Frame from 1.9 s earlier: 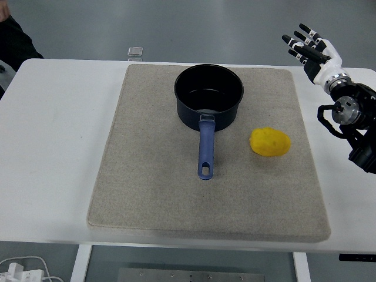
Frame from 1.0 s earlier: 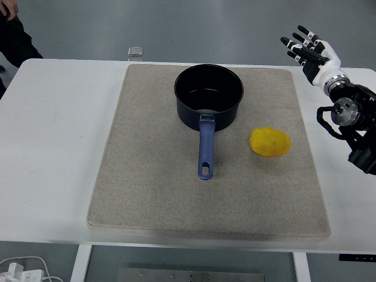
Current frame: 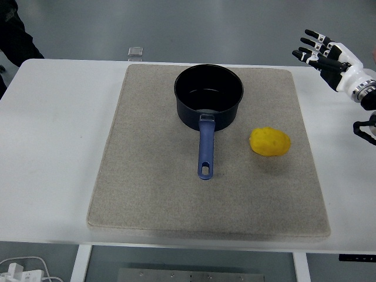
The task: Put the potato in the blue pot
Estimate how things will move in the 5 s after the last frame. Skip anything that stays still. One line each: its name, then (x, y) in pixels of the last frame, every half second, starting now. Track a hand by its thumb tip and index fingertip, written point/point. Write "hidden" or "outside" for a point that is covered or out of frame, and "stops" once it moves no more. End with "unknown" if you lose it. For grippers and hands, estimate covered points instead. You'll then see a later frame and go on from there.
yellow potato: (270, 142) (270, 142) (270, 142) (270, 142) (270, 142) (270, 142) (270, 142) (271, 141) (273, 140) (274, 115) (265, 67)
black and white robot hand: (293, 53)/(305, 31) (301, 110)/(303, 70) (294, 128)/(291, 86) (283, 145)/(277, 102) (267, 152)/(260, 110) (267, 154)/(259, 114) (266, 157)/(260, 118) (267, 157)/(260, 122) (268, 155)/(262, 124) (268, 129)/(263, 99) (258, 82)/(254, 50)

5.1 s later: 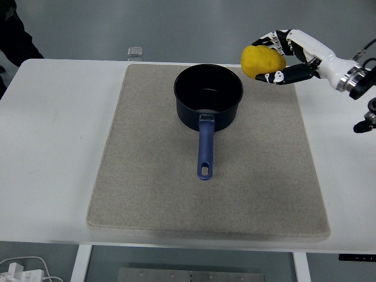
yellow potato: (263, 62) (226, 53) (210, 61) (205, 73) (203, 79) (206, 83) (208, 94) (210, 99) stops
black and white robot hand: (256, 77)/(252, 45) (218, 67)/(215, 35) (203, 74)/(200, 45) (198, 86)/(196, 58) (195, 92)/(195, 64) (199, 92)/(198, 62) (204, 86)/(207, 46) (219, 64)/(227, 30) (255, 11)/(273, 5) (279, 12)/(300, 1) (281, 22)/(302, 8)

